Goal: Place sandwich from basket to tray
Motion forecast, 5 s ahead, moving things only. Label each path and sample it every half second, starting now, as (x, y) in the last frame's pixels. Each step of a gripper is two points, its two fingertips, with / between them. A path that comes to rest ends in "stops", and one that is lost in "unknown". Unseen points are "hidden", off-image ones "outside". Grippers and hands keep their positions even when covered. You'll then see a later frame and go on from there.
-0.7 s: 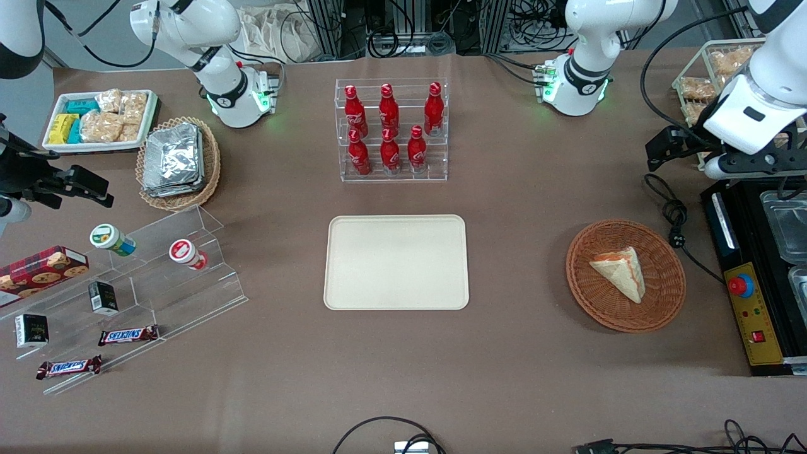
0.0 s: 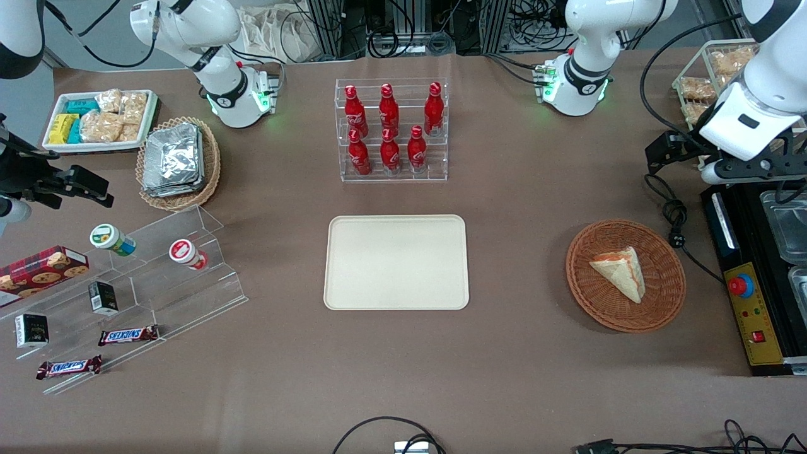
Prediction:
triangular sandwich: (620, 272) (620, 272) (620, 272) (620, 272) (620, 272) (620, 272) (628, 273) (646, 275) (664, 263) (580, 246) (517, 254)
gripper: (651, 170)/(703, 167) (650, 172)/(702, 169) (648, 225)/(690, 210) (625, 254)/(658, 234) (617, 261)/(645, 241) (616, 268)/(642, 248) (616, 268)/(631, 257) (632, 268)/(639, 265) (670, 247)/(677, 247) (591, 221)/(599, 223) (494, 212)/(501, 213)

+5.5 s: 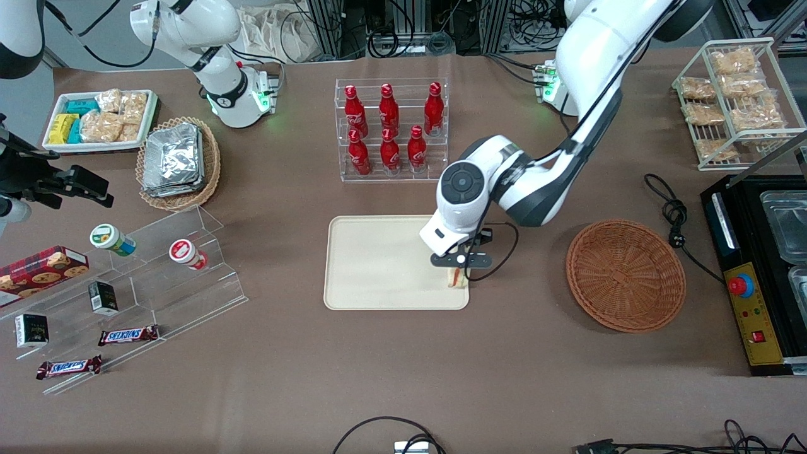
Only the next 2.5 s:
gripper: (459, 245)/(465, 245) (451, 256)/(457, 257) (439, 263)/(465, 263) (432, 269)/(469, 270) (506, 270)/(549, 270) (635, 230)/(684, 233)

